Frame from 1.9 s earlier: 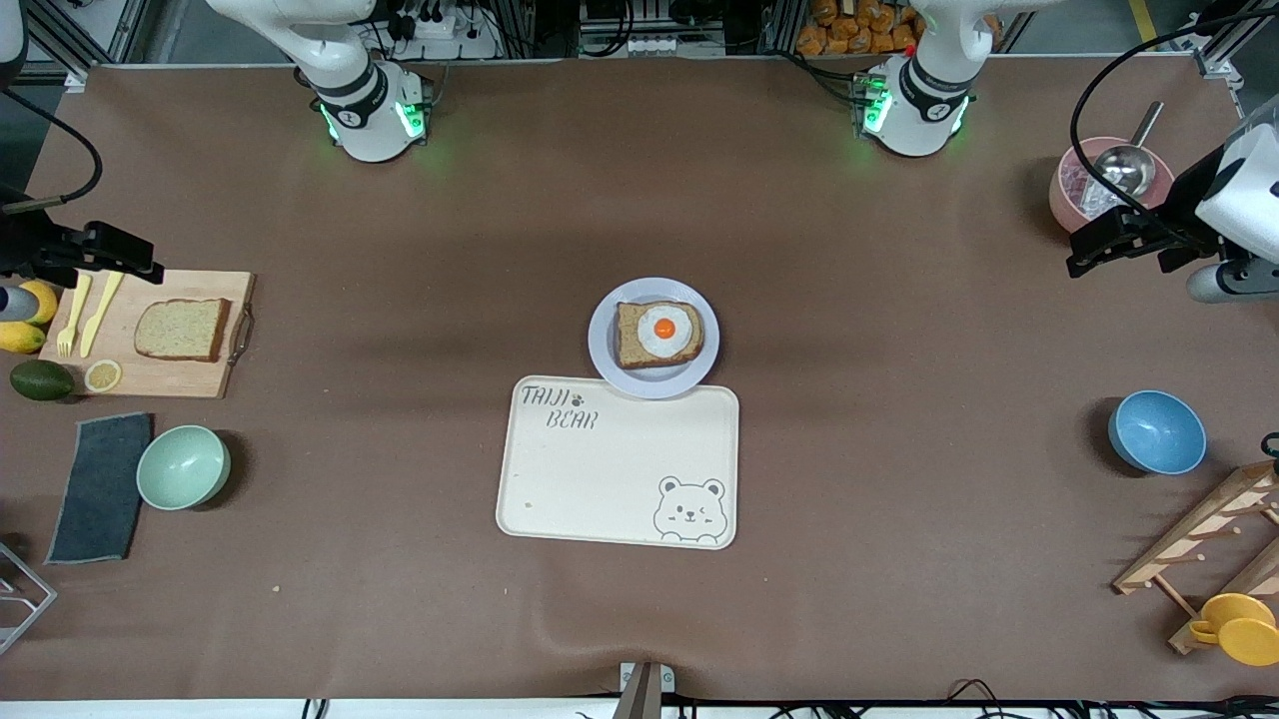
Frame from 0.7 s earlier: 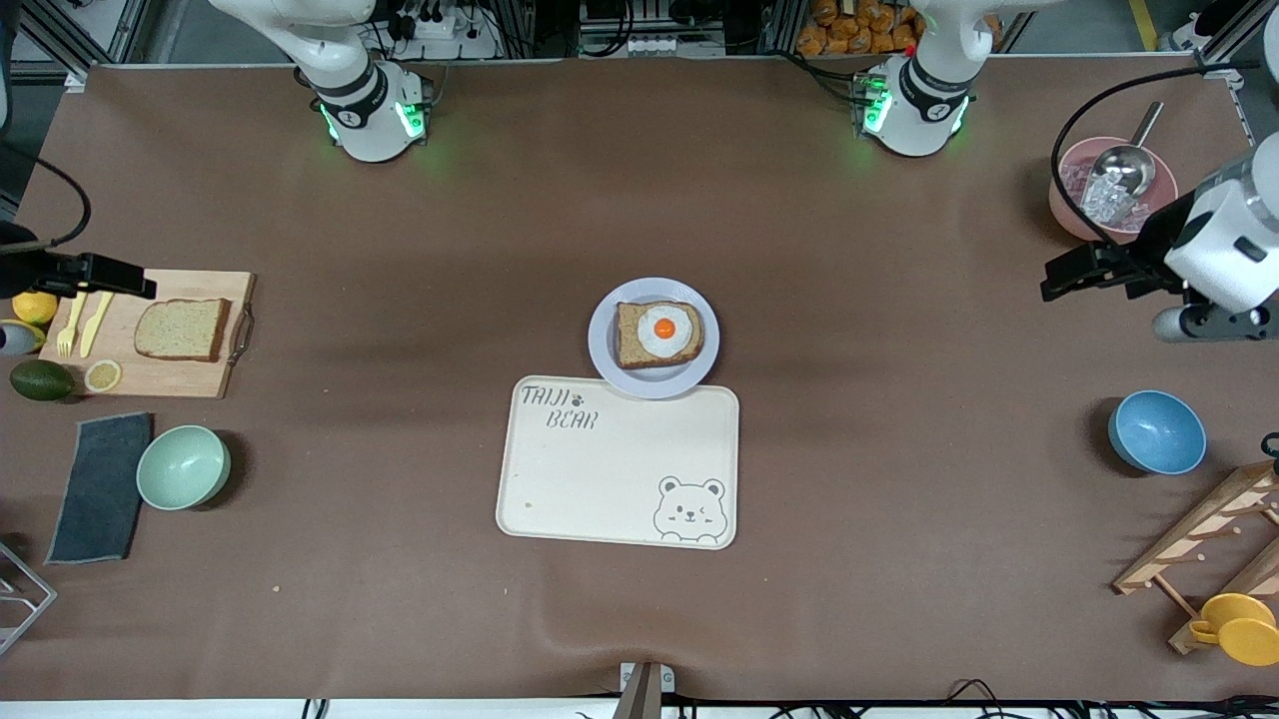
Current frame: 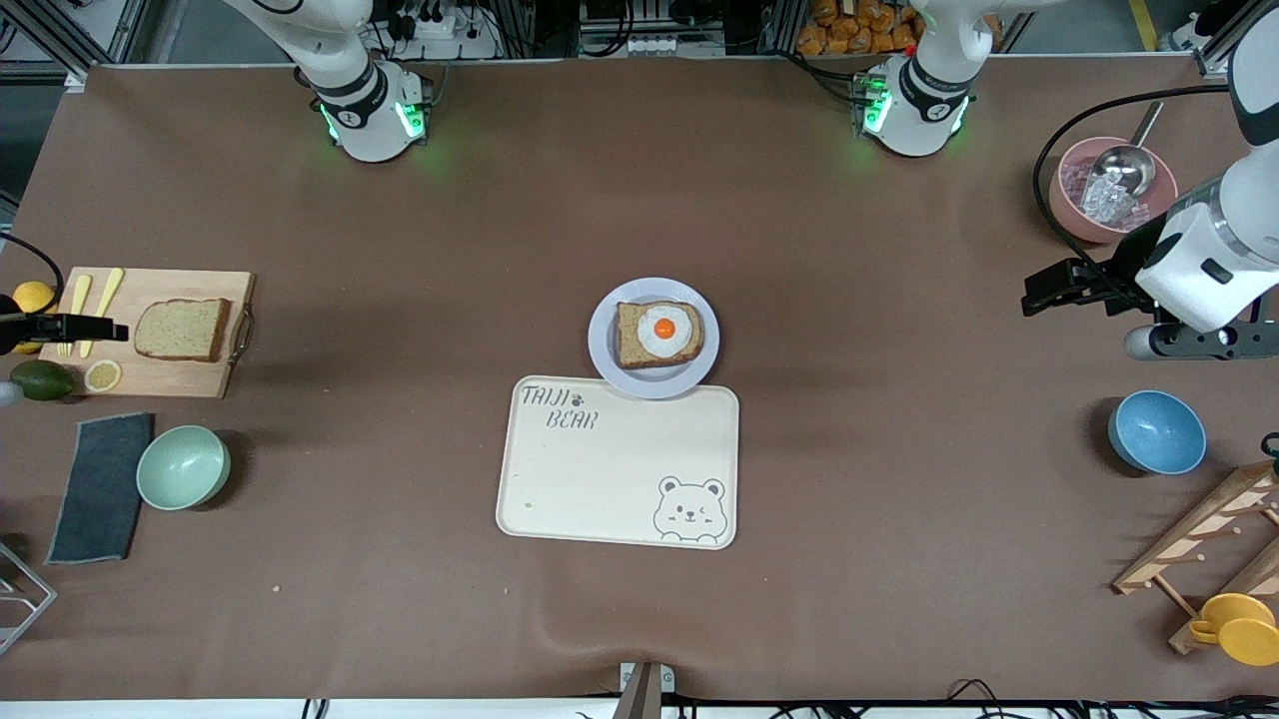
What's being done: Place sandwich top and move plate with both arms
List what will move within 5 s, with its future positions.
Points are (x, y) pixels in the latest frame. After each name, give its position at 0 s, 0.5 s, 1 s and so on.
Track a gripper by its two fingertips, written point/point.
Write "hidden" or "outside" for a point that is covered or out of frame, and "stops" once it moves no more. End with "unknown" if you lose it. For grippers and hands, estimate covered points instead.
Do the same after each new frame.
robot's right gripper: (63, 335)/(123, 333) (56, 354)/(113, 348) (61, 365)/(113, 356) (74, 358)/(125, 351) (67, 342)/(118, 335) (91, 320)/(138, 315) (106, 320)/(151, 316) (118, 318)/(162, 315) (121, 320)/(165, 317) (141, 320)/(162, 319) (142, 319)/(156, 318)

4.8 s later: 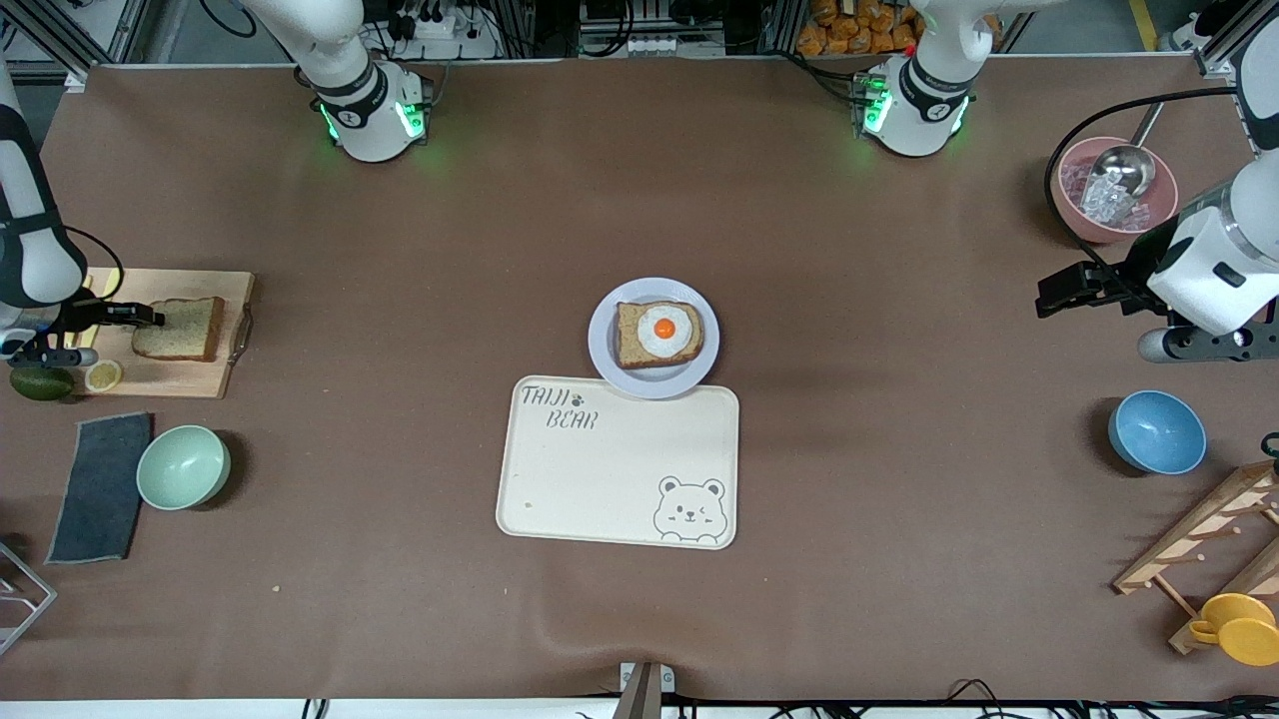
plain bread slice: (178, 330) (173, 330) (167, 331) (236, 350) (335, 375) (459, 379) (575, 376) (632, 344) (642, 322) stops
robot's right gripper: (142, 319)/(158, 319) (142, 317)/(145, 317) (126, 314)/(129, 313) (142, 327)/(145, 326) (293, 361)/(296, 360) (430, 365)/(433, 365) (541, 348)/(544, 349) (605, 319)/(608, 319) (602, 304)/(605, 302) (604, 305)/(607, 304) (611, 306)/(616, 303)

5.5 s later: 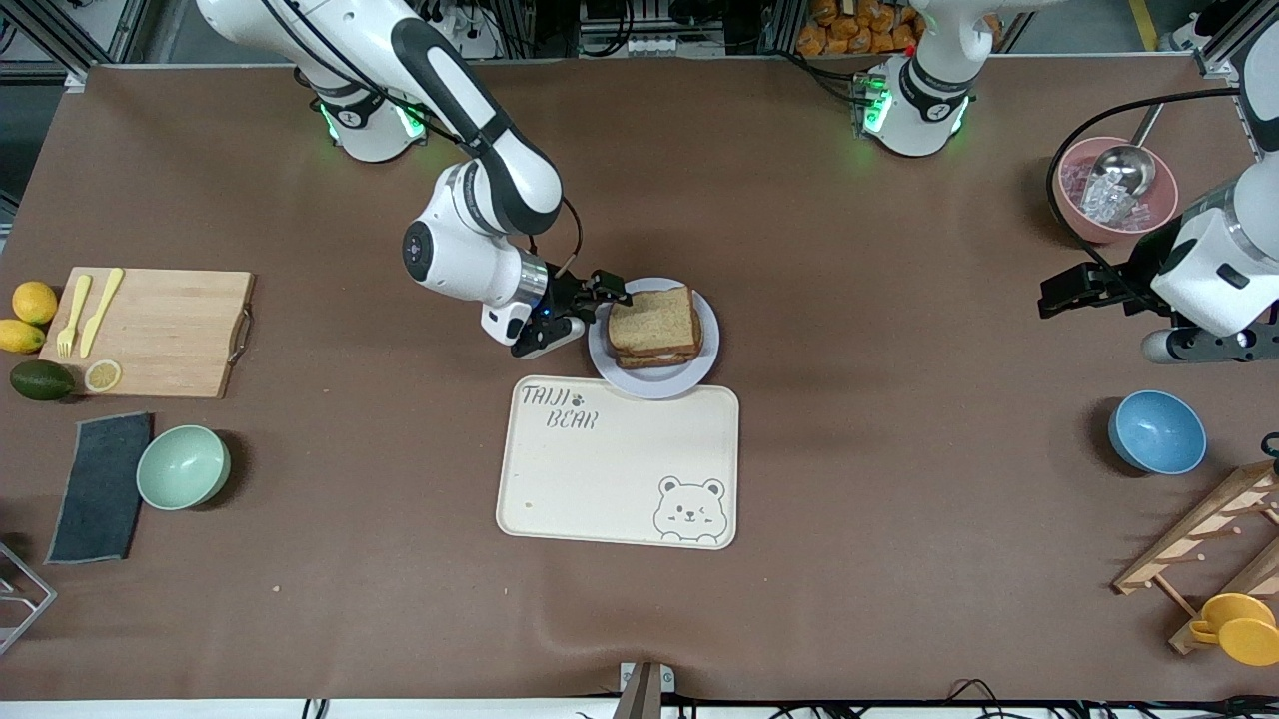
robot's left gripper: (1044, 311)/(1120, 308) (1044, 311)/(1121, 308) (1037, 320)/(1103, 316) (993, 350)/(1042, 360) (938, 369)/(969, 385) (859, 357)/(871, 380) (801, 360)/(807, 378) (754, 359)/(757, 374) (746, 348)/(750, 360) (726, 348)/(730, 357) (717, 349)/(722, 357)
robot's right gripper: (596, 316)/(629, 300) (550, 355)/(590, 339) (453, 389)/(495, 373) (319, 382)/(365, 366) (154, 335)/(216, 323) (86, 258)/(157, 258) (55, 240)/(132, 236) (31, 233)/(109, 231) (21, 233)/(103, 232) (13, 252)/(95, 251) (9, 259)/(93, 257)

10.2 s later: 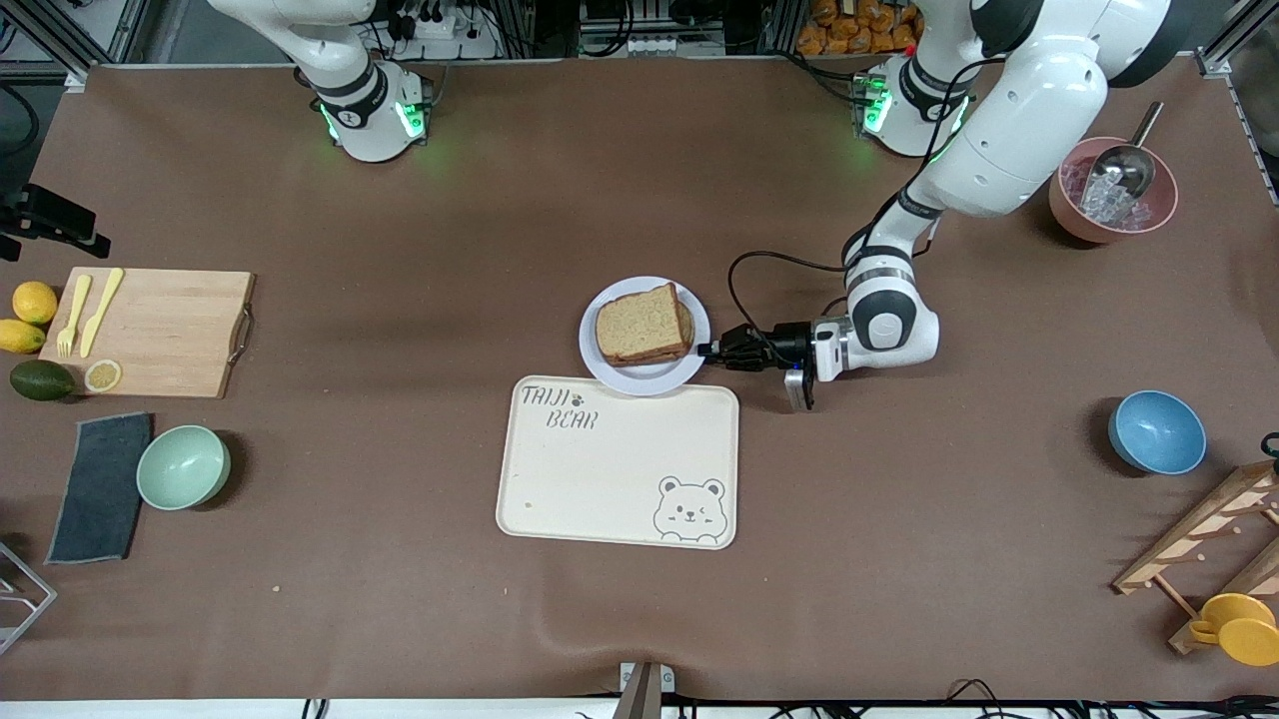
plain bread slice: (639, 322) (629, 317) (627, 322) (641, 354) (665, 403) (676, 440) (659, 447) stops
round lavender plate: (646, 336) (635, 331) (632, 334) (646, 365) (670, 413) (682, 448) (665, 455) stops
egg-topped bread slice: (649, 332) (639, 327) (637, 330) (651, 361) (675, 409) (686, 443) (669, 449) stops
robot's left gripper: (698, 351)/(699, 353) (688, 345)/(689, 347) (687, 348)/(687, 350) (712, 373)/(712, 374) (746, 422)/(747, 423) (746, 454)/(747, 455) (724, 455)/(725, 455) (720, 456)/(723, 458) (727, 461)/(730, 463) (757, 470)/(760, 471) (793, 464)/(797, 464)

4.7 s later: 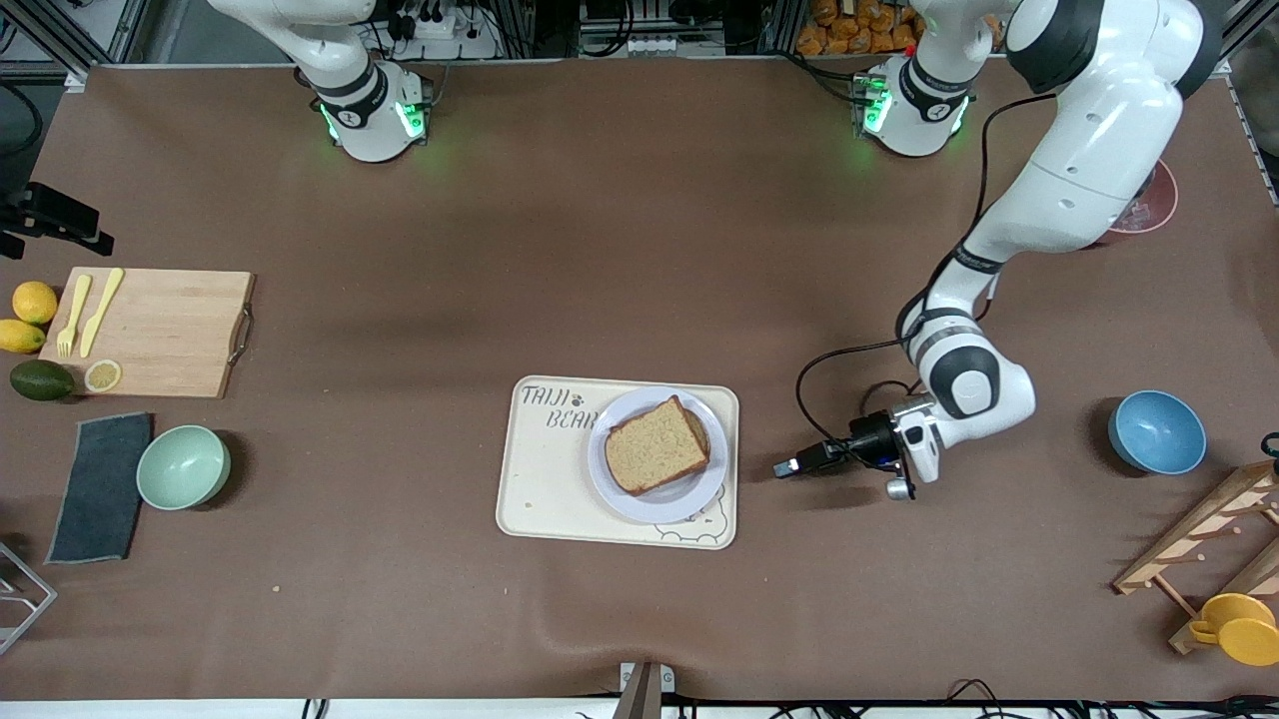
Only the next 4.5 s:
robot's left gripper: (777, 473)/(779, 473) (808, 454)/(813, 454) (870, 413)/(878, 413) (958, 368)/(976, 370) (1044, 351)/(1097, 352) (1100, 334)/(1179, 331) (1141, 305)/(1228, 301) (1126, 282)/(1213, 278) (1109, 278)/(1193, 275) (1102, 272)/(1185, 270)

